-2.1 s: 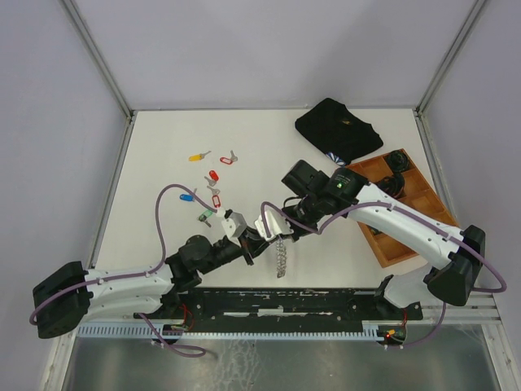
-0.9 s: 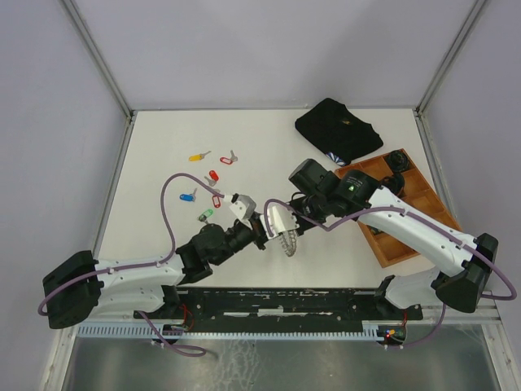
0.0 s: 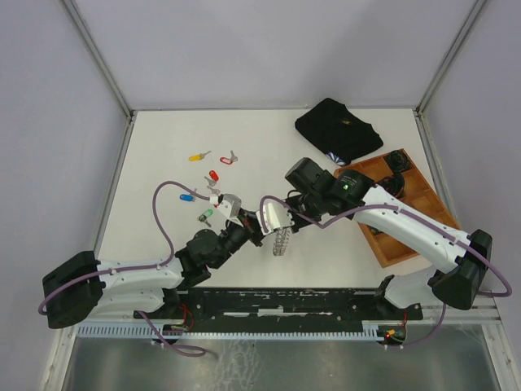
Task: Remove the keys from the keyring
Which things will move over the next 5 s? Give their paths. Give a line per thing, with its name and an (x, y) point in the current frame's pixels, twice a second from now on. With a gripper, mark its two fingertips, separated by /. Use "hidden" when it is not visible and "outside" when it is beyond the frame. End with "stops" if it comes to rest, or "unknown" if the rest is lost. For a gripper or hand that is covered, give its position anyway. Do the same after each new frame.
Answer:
large metal keyring with small rings: (282, 239) (285, 237) (285, 238) (285, 238) (291, 236) (293, 233) (294, 236) (292, 238) (293, 234) (290, 238) (290, 242)
robot's left gripper: (277, 211)/(277, 211) (276, 211)/(276, 211) (277, 211)/(277, 211) (280, 213)/(280, 213) (284, 216)/(284, 216) (269, 216)/(277, 221) (263, 219)/(277, 236) (259, 209)/(276, 228) (261, 207)/(274, 226) (267, 206)/(279, 227) (272, 203)/(284, 225)

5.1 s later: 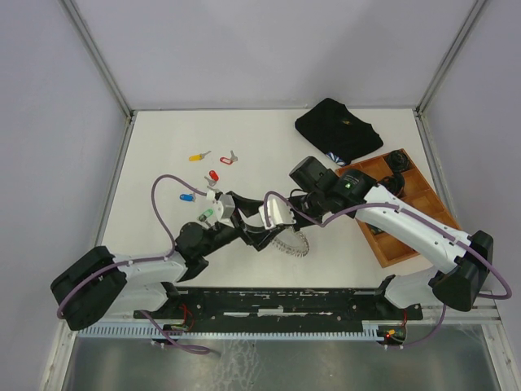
robot's left gripper: (273, 203)/(284, 225) (284, 208)/(290, 221) (288, 210)/(293, 222) (294, 218)/(294, 218) (290, 216)/(290, 216) (284, 215)/(284, 215) (283, 215)/(283, 215) (285, 218)/(286, 219) (288, 212)/(292, 223) (296, 218)/(297, 223) (297, 219)/(298, 223)

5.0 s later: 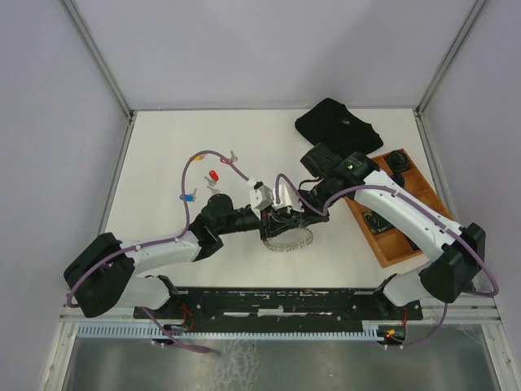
large metal keyring with small rings: (288, 239) (284, 241) (280, 241) (278, 239) (277, 235) (274, 235) (272, 234) (276, 233) stops
robot's left gripper: (297, 219)/(298, 223) (292, 219)/(293, 222) (291, 218)/(292, 221) (288, 216)/(290, 220) (286, 213)/(287, 216) (282, 208)/(284, 212) (281, 206)/(283, 210) stops
robot's right gripper: (300, 226)/(300, 226) (298, 228)/(296, 225) (294, 228)/(293, 223) (289, 230)/(287, 219) (287, 226)/(284, 214) (279, 225)/(278, 214) (277, 219)/(277, 212) (280, 218)/(280, 212) (281, 220)/(279, 210) (277, 218)/(276, 213) (276, 218)/(275, 213)

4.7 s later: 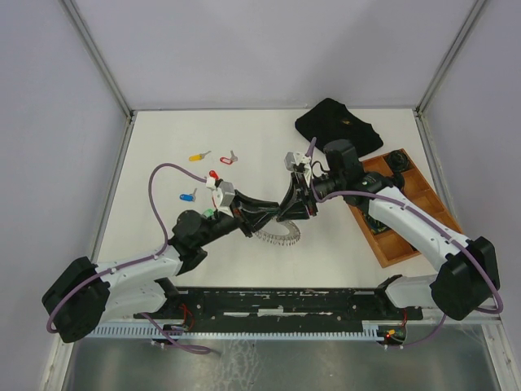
large metal keyring with small rings: (277, 232) (275, 231) (272, 231) (273, 233) (288, 233) (284, 241) (276, 243) (284, 242) (282, 239) (269, 239) (276, 241)
robot's left gripper: (280, 206)/(281, 209) (279, 204)/(281, 208) (279, 205)/(280, 208) (274, 205)/(277, 212) (271, 202)/(280, 221) (283, 210)/(288, 224) (292, 225)/(292, 225) (286, 222)/(286, 222) (280, 218)/(280, 218) stops
robot's right gripper: (276, 218)/(276, 214) (276, 218)/(275, 213) (275, 217)/(275, 217) (284, 217)/(284, 217) (290, 220)/(290, 220) (293, 226)/(293, 226) (295, 228)/(295, 228) (295, 231)/(292, 220) (286, 223)/(285, 212) (283, 219)/(282, 216) (286, 220)/(286, 220)

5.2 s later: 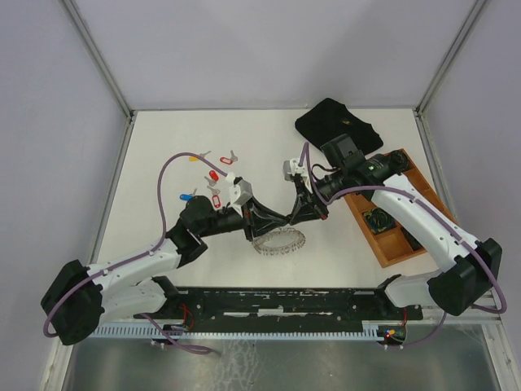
large metal keyring with small rings: (278, 241) (290, 249) (281, 248) (288, 251) (285, 250) (283, 249) (280, 247) (273, 244) (281, 247) (282, 249) (277, 246)
robot's left gripper: (285, 218)/(286, 221) (290, 226)/(291, 230) (294, 232)/(294, 232) (290, 229)/(290, 229) (284, 228)/(284, 228) (281, 224)/(281, 224) stops
robot's right gripper: (289, 221)/(289, 221) (293, 228)/(293, 228) (294, 230)/(294, 230) (295, 235)/(292, 223) (291, 228)/(288, 218) (286, 231)/(282, 221) (280, 231)/(277, 223) (279, 233)/(276, 225) (277, 231)/(274, 224) (276, 232)/(274, 227) (275, 232)/(274, 230)

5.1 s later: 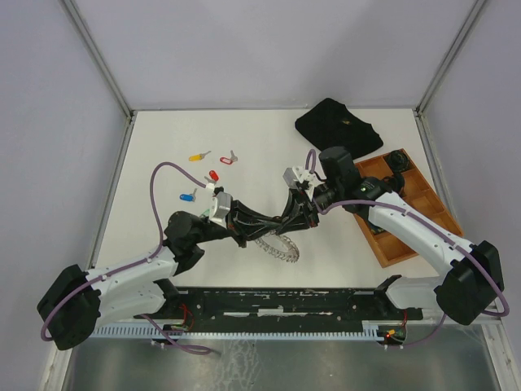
large metal keyring with small rings: (277, 246) (276, 248) (273, 242) (270, 232) (267, 225) (260, 236) (269, 254) (276, 251) (275, 252) (285, 249) (289, 248)
robot's left gripper: (282, 223)/(282, 223) (278, 226)/(278, 226) (267, 221)/(267, 221) (261, 208)/(261, 208) (262, 202)/(262, 202) (264, 212)/(264, 212) (276, 229)/(276, 229) (281, 233)/(281, 233) (282, 235)/(282, 235) (286, 231)/(286, 231) (289, 229)/(289, 229)
robot's right gripper: (275, 232)/(275, 230) (275, 231)/(275, 231) (268, 221)/(268, 221) (264, 205)/(264, 205) (265, 201)/(265, 201) (270, 207)/(270, 199) (293, 242)/(283, 222) (292, 243)/(283, 227) (292, 241)/(282, 227) (289, 240)/(281, 228) (286, 237)/(282, 231)

